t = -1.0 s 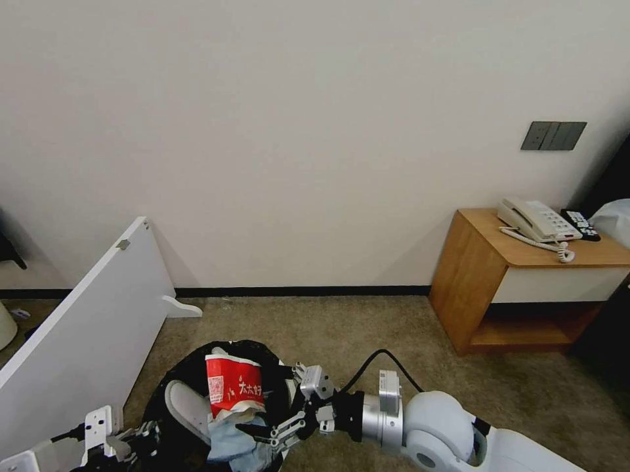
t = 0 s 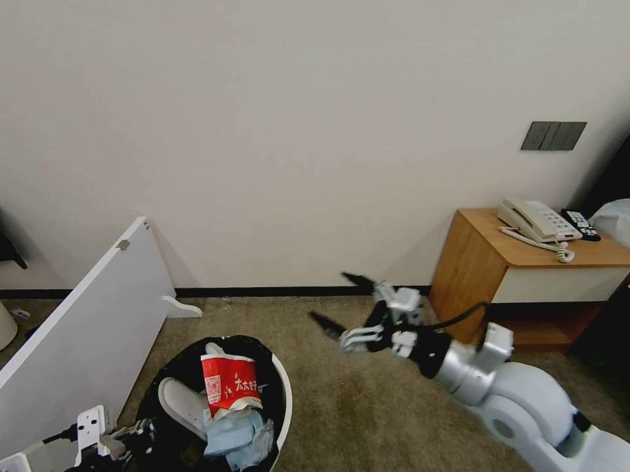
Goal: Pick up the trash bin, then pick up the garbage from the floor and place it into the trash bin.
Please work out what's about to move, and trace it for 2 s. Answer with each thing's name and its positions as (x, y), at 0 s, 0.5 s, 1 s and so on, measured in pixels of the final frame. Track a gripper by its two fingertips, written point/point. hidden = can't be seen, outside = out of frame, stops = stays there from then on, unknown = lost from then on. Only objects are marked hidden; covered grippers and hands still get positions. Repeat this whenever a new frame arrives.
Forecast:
trash bin with black liner: (214, 415) (211, 413) (208, 405) (207, 397) (210, 391)
red and white food packet: (230, 384) (230, 389) (255, 396) (254, 390) (256, 385)
light blue wrapper: (237, 439) (235, 438) (229, 426) (228, 419) (230, 412)
white slipper: (188, 410) (185, 407) (182, 396) (182, 387) (184, 380)
white slipper: (223, 374) (222, 372) (222, 364) (222, 356) (224, 349)
robot's left gripper: (158, 413)/(159, 412) (154, 409)/(155, 409) (151, 399)/(153, 398) (151, 388)/(152, 387) (155, 375)/(156, 375)
robot's right gripper: (345, 277)/(314, 317) (429, 278)/(386, 304) (493, 315)/(436, 327) (481, 321)/(423, 336) (469, 325)/(412, 339)

